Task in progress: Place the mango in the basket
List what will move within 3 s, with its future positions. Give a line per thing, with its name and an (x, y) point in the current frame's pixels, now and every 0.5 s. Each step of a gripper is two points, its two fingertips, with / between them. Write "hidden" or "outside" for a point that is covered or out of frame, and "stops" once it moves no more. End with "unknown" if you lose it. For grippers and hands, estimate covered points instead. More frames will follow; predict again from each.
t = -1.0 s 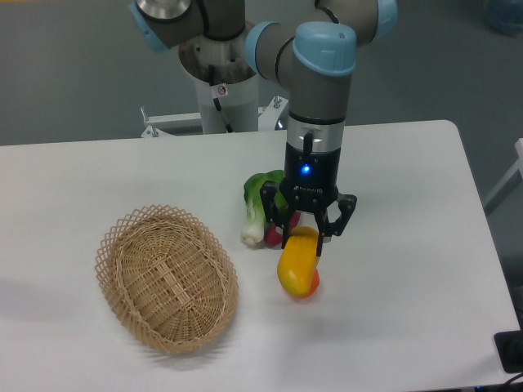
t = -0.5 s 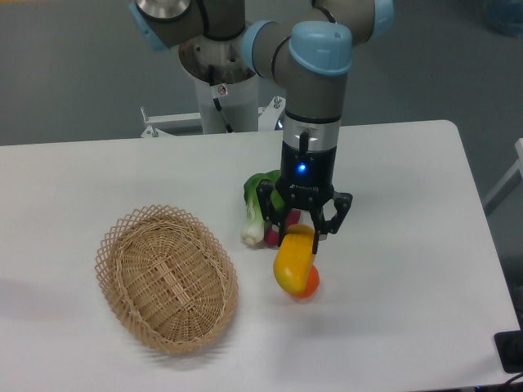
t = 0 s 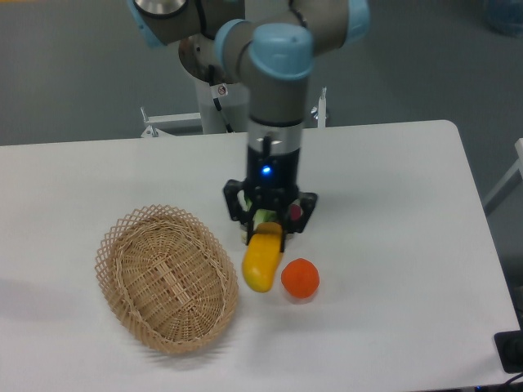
yellow mango: (262, 256) (217, 279) (195, 295) (179, 295) (169, 295) (171, 301) (171, 301)
gripper: (281, 248)/(255, 242) (234, 268)/(209, 264) (211, 284)/(188, 278) (195, 287)/(173, 280) (187, 287)/(162, 278) (201, 286)/(158, 273) (252, 276)/(204, 269)

